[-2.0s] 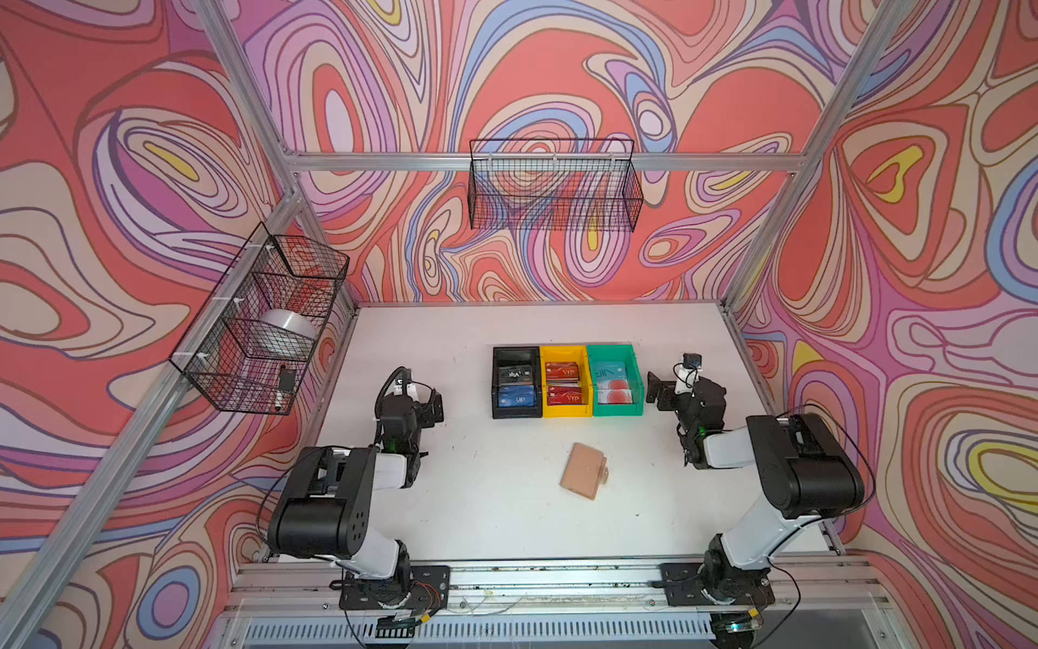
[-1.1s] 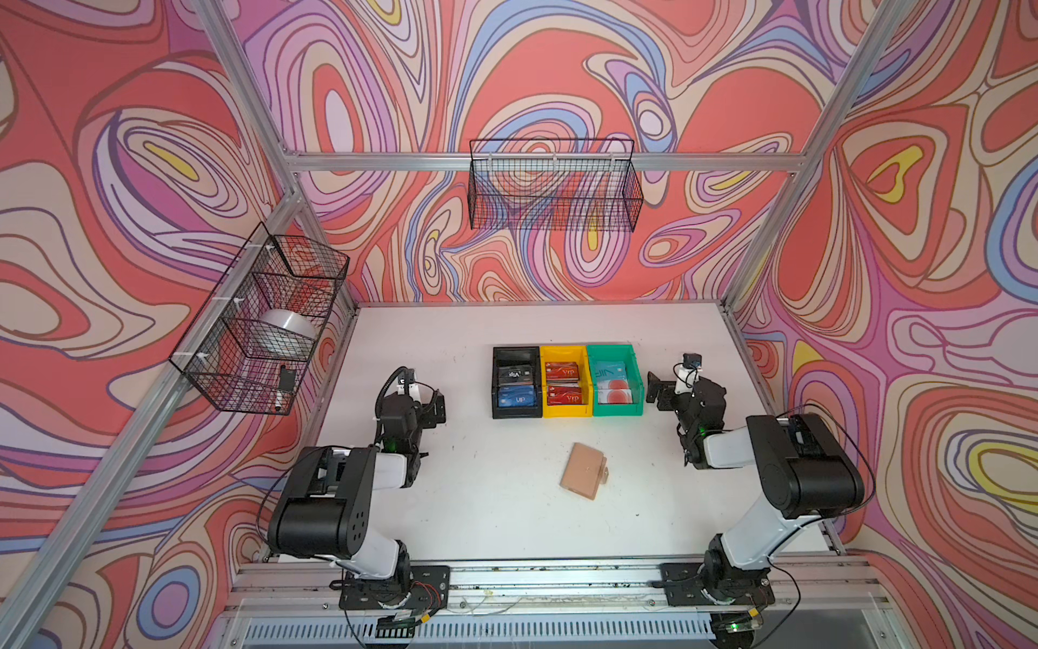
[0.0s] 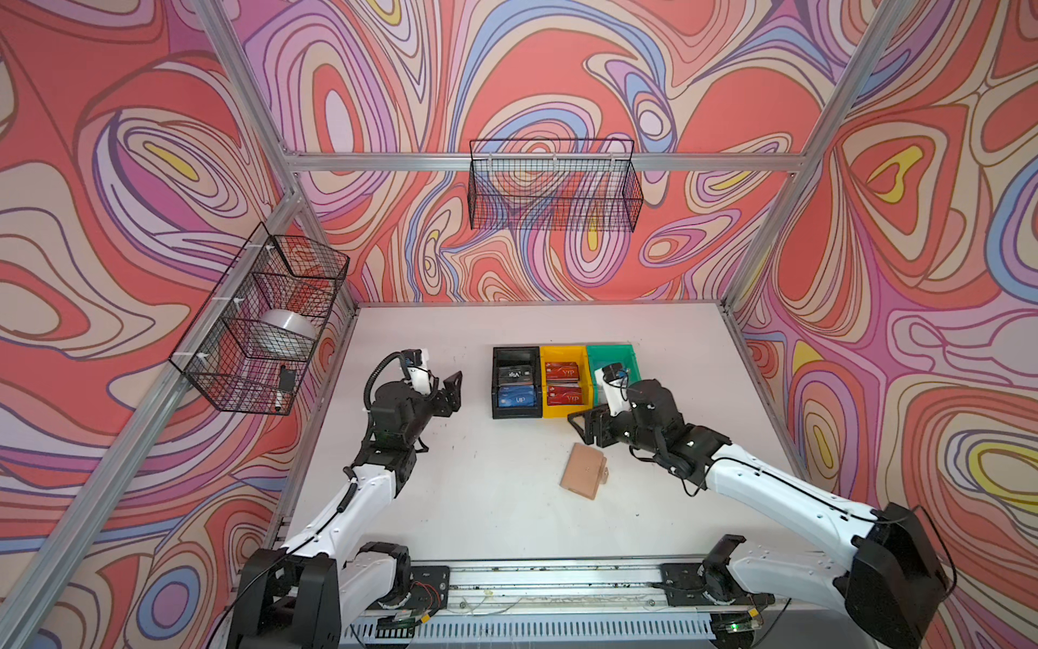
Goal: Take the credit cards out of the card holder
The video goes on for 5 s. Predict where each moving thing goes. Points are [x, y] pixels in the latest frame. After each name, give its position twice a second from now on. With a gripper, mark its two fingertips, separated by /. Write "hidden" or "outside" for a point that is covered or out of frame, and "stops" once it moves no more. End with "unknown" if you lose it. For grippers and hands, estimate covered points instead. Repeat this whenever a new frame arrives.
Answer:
tan card holder: [584, 471] [584, 471] [584, 471] [584, 471] [584, 471] [581, 470] [570, 468] [553, 469] [539, 480] [531, 485] [537, 471]
robot's left gripper: [433, 372]/[461, 374] [484, 442]/[506, 445] [494, 451]/[515, 452] [492, 454]/[514, 456] [491, 457]/[513, 459] [489, 459]/[510, 461] [487, 459]/[509, 461] [480, 453]/[504, 454] [458, 459]/[485, 458] [450, 466]/[477, 461] [450, 466]/[476, 461]
robot's right gripper: [569, 416]/[594, 410] [570, 463]/[596, 461] [580, 477]/[607, 478] [580, 475]/[606, 477] [575, 473]/[602, 474] [571, 471]/[597, 473] [559, 462]/[584, 463] [538, 461]/[561, 459] [507, 478]/[528, 474] [504, 490]/[518, 486] [525, 472]/[526, 471]

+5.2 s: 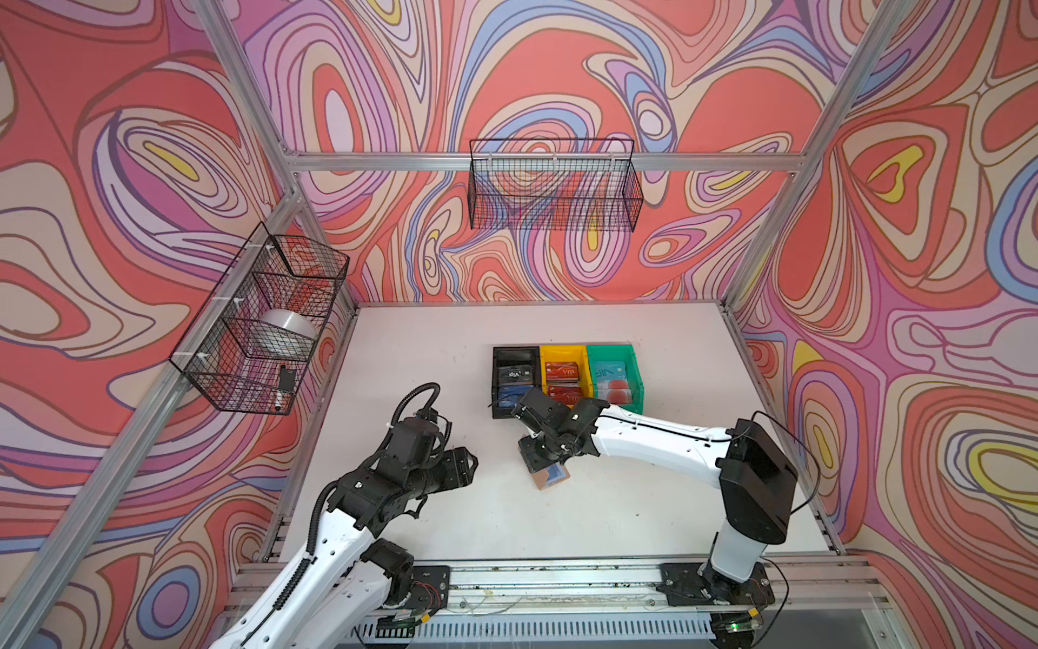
tan card holder: [543, 462] [547, 464] [534, 482] [542, 475] [548, 464] [544, 466] [540, 468] stops
robot's left gripper: [451, 467]/[476, 461] [450, 468]/[476, 461] [449, 468]/[475, 461] [453, 470]/[478, 463] [466, 465]/[487, 457] [474, 459]/[492, 452] [493, 445]/[500, 442] [515, 447]/[520, 445] [516, 460]/[521, 457] [523, 466]/[527, 464] [528, 469]/[532, 467]
robot's right gripper: [532, 456]/[533, 456] [521, 469]/[527, 465] [512, 491]/[524, 484] [504, 490]/[524, 479] [521, 466]/[540, 457] [518, 486]/[534, 478] [521, 491]/[531, 485] [521, 491]/[530, 486] [522, 492]/[531, 488] [536, 476]/[545, 472] [551, 459]/[558, 456]

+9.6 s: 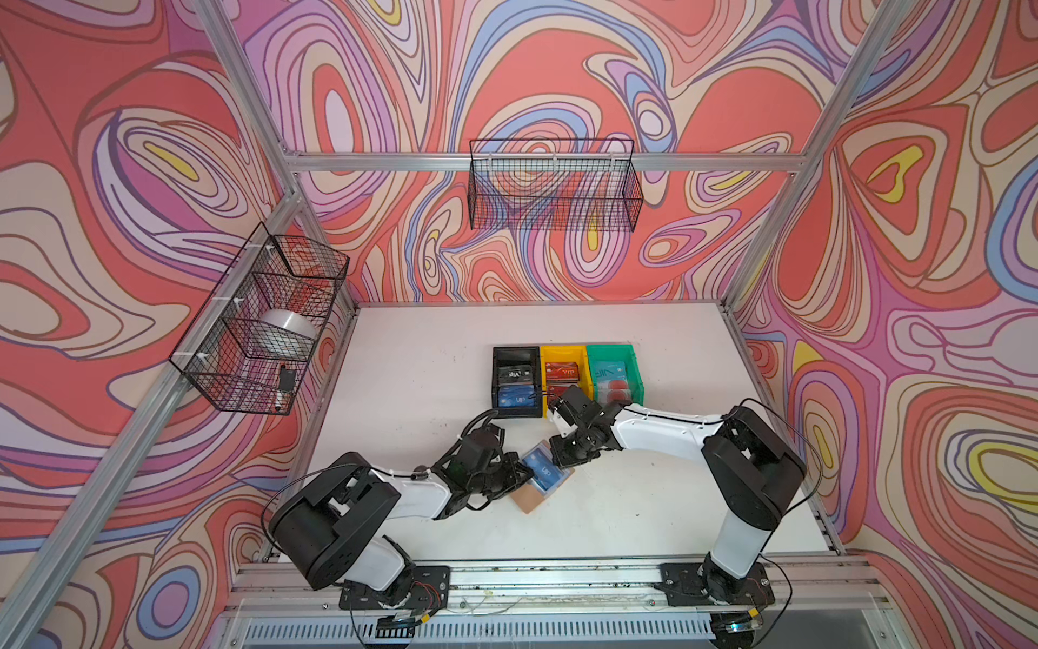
blue credit card: [542, 471] [542, 471] [542, 471] [538, 472] [524, 476] [510, 480] [513, 474] [524, 459] [527, 456] [526, 455] [521, 423]
robot's left gripper: [533, 474]/[533, 474] [532, 476]/[532, 476] [532, 476]/[532, 476] [529, 479]/[529, 479] [516, 481]/[516, 481] [498, 486]/[498, 486] [505, 477]/[505, 477] [514, 463]/[514, 463] [519, 460]/[519, 460] [517, 466]/[517, 466] [510, 473]/[513, 470]
robot's right gripper: [554, 463]/[558, 461] [553, 463]/[558, 462] [553, 463]/[558, 462] [553, 463]/[558, 462] [550, 464]/[555, 463] [549, 466]/[555, 465] [531, 452]/[547, 446] [531, 459]/[544, 453] [529, 462]/[538, 458] [532, 461]/[533, 461] [526, 431]/[526, 431]

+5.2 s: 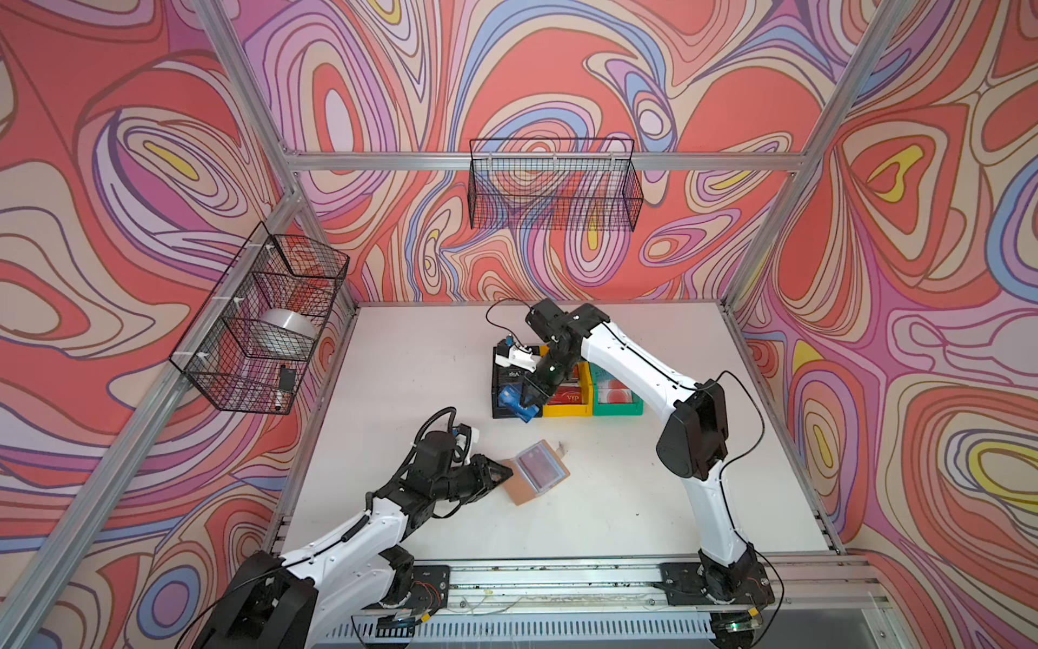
robot's right gripper: [523, 405]/[523, 405] [536, 393]/[536, 392] [527, 392]/[527, 391] [523, 394]/[523, 393] [524, 400]/[523, 399] [521, 404]/[521, 397] [520, 386]/[522, 369] [534, 420]/[541, 412] [548, 463]/[552, 460] stops

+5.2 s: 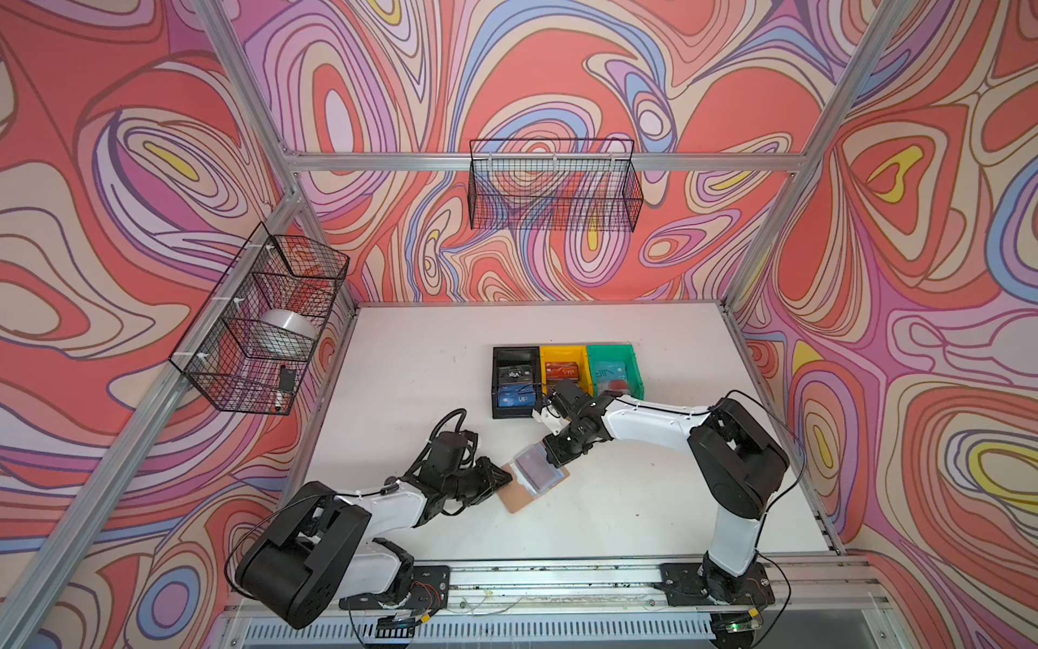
robot's right gripper: [548, 461]/[550, 460] [547, 462]/[548, 462] [542, 465]/[543, 465] [543, 467]/[544, 466] [546, 457]/[548, 456] [548, 454]/[550, 453] [552, 455]/[554, 453] [551, 456]/[553, 455] [550, 457]/[552, 456] [550, 458]/[551, 457] [522, 473]/[524, 471]

